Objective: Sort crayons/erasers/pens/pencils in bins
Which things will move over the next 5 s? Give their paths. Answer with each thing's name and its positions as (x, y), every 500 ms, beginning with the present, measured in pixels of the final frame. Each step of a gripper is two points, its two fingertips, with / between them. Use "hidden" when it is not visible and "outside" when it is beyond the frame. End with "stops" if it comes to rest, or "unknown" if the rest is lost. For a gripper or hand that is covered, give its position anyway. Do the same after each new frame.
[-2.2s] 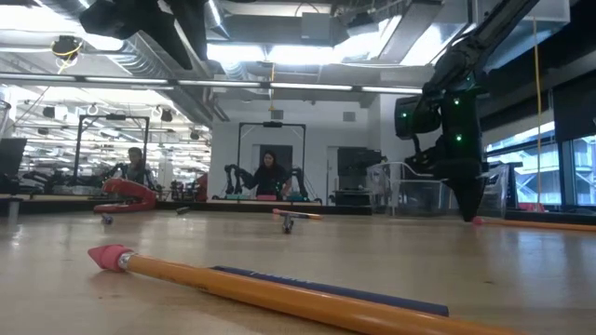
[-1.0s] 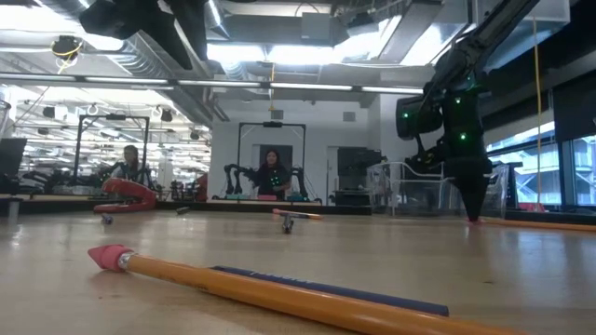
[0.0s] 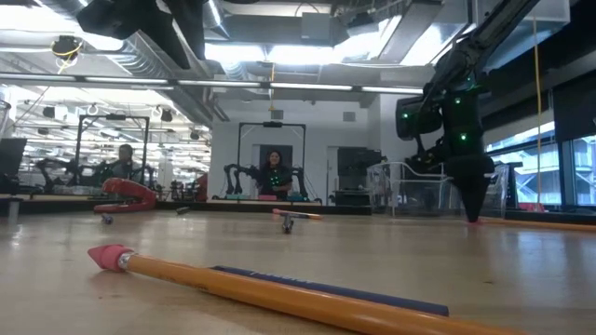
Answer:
orange pencil with pink eraser cap: (542, 224) (542, 224) (542, 224) (542, 224) (542, 220) (538, 212) (508, 190) (466, 168) (425, 151) (363, 128) (299, 87)
robot's left gripper: (188, 67)/(200, 60) (188, 67)/(200, 60) (190, 66)/(202, 58) (190, 66)/(202, 58) (190, 66)/(202, 58) (190, 66)/(202, 58) (190, 66)/(202, 58) (191, 66)/(202, 58) (198, 68)/(208, 61) (233, 53)/(241, 48) (260, 32)/(267, 26)
robot's right gripper: (472, 222)/(472, 220) (479, 231)/(479, 228) (474, 227)/(474, 225) (475, 227)/(475, 226) (483, 221)/(483, 220) (477, 206)/(477, 205) (437, 179)/(437, 179) (380, 130)/(380, 131) (363, 118)/(363, 119) (318, 87)/(318, 89) (277, 28)/(277, 31)

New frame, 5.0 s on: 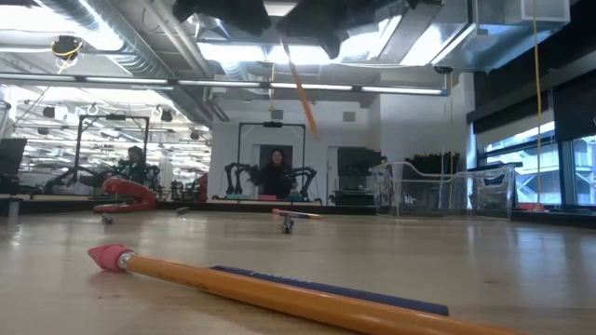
orange pencil with pink eraser cap: (299, 87) (283, 73) (282, 71) (281, 73) (277, 78) (276, 81) (270, 77) (265, 73) hidden hidden hidden
robot's left gripper: (260, 32)/(267, 26) (263, 29)/(271, 24) (264, 36)/(272, 32) (268, 32)/(276, 28) (274, 32)/(282, 28) (279, 30)/(280, 29) (281, 29)/(282, 29) (270, 16)/(270, 16) outside outside outside
robot's right gripper: (277, 28)/(277, 31) (269, 9)/(269, 12) (267, 2)/(267, 5) (266, 2)/(267, 5) (266, 1)/(267, 5) (267, 1)/(267, 5) outside/(267, 2) outside/(277, 6) outside/(314, 13) outside/(316, 4) outside

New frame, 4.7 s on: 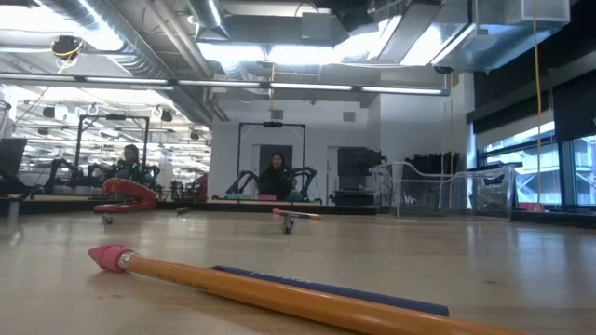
robot's right gripper: outside/(317, 1) outside outside/(316, 0) outside/(316, 0) outside outside outside outside/(322, 12) (314, 38)/(324, 58) (382, 68)/(361, 100) (370, 127)/(336, 151)

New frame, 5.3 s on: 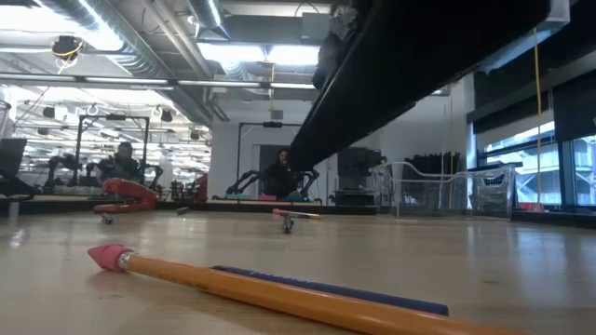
dark blue crayon: (326, 292) (325, 292) (328, 283) (337, 270) (333, 264) (325, 258) (325, 258) (326, 258) (329, 257) (329, 257) (344, 252)
robot's right gripper: (319, 138)/(298, 161) (305, 273)/(290, 265) (303, 276)/(296, 267) (306, 277)/(303, 267) (318, 282)/(316, 273) (319, 280)/(319, 278) (319, 281)/(318, 279) (321, 286)/(320, 281) (328, 288)/(328, 286) (325, 285)/(325, 284) (318, 264)/(318, 263)

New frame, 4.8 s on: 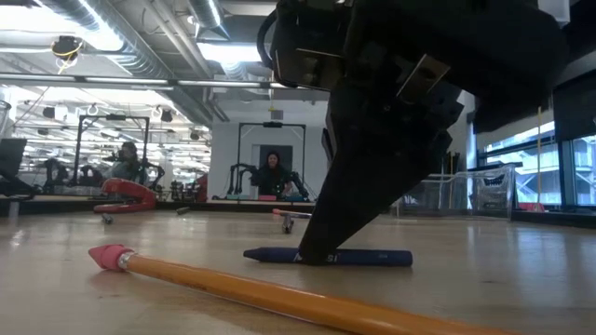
dark blue crayon: (329, 257) (367, 246) (382, 236) (385, 240) (389, 243) (398, 242) (403, 241) (401, 242) (401, 230) (402, 216) (402, 201)
robot's right gripper: (321, 282)/(321, 281) (341, 245)/(340, 244) (364, 214)/(364, 214) (371, 250)/(370, 250) (365, 229)/(357, 229) (362, 231)/(364, 228) (385, 260)/(384, 254) (392, 269)/(391, 268) (386, 268)/(386, 266) (387, 268)/(387, 267) (384, 225)/(384, 225)

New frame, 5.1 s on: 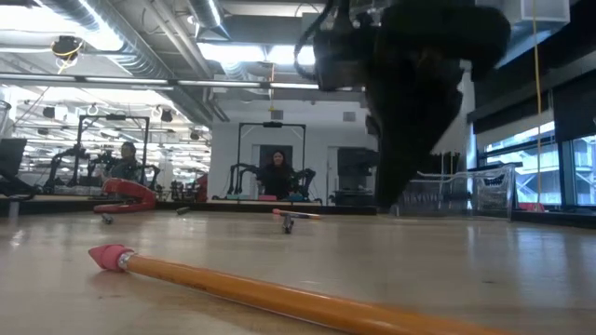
dark blue crayon: (402, 198) (428, 82) hidden hidden hidden hidden hidden hidden hidden hidden hidden
robot's left gripper: outside outside outside outside outside outside outside outside outside outside (135, 145)/(100, 140)
robot's right gripper: (385, 206)/(384, 206) (432, 62)/(430, 67) outside outside outside outside outside outside outside outside outside

